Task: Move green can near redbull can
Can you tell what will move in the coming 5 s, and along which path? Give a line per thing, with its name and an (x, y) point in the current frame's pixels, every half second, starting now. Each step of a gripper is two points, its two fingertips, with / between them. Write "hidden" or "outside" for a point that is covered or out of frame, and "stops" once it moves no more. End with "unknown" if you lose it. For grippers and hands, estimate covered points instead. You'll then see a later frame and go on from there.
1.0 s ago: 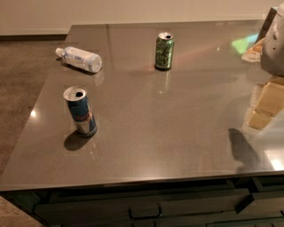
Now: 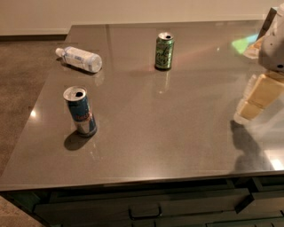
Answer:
robot gripper with tan fingers: (239, 121)/(245, 54) (220, 102)/(234, 46) (202, 83)/(223, 39) (187, 68)/(213, 33) (177, 63)/(204, 31) (168, 58)/(195, 28) (160, 53)/(187, 25) (155, 51)/(181, 25) (152, 50)/(177, 26) (156, 49)/(169, 35) (158, 48)/(166, 38)

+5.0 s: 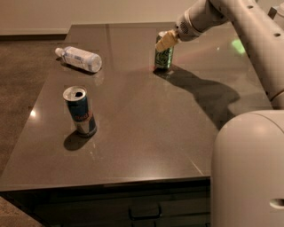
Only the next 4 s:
green soda can: (164, 51) (167, 51) (169, 58) (160, 73) (148, 85) (134, 95) (120, 105) (116, 109) (114, 110)
robot gripper with tan fingers: (158, 48)/(166, 38) (161, 51)/(169, 39) (164, 59)/(170, 45) (156, 77)/(162, 58) (145, 90)/(149, 68) (132, 100)/(134, 77) (118, 110)/(119, 85) (113, 115)/(113, 89) (111, 117)/(111, 90)

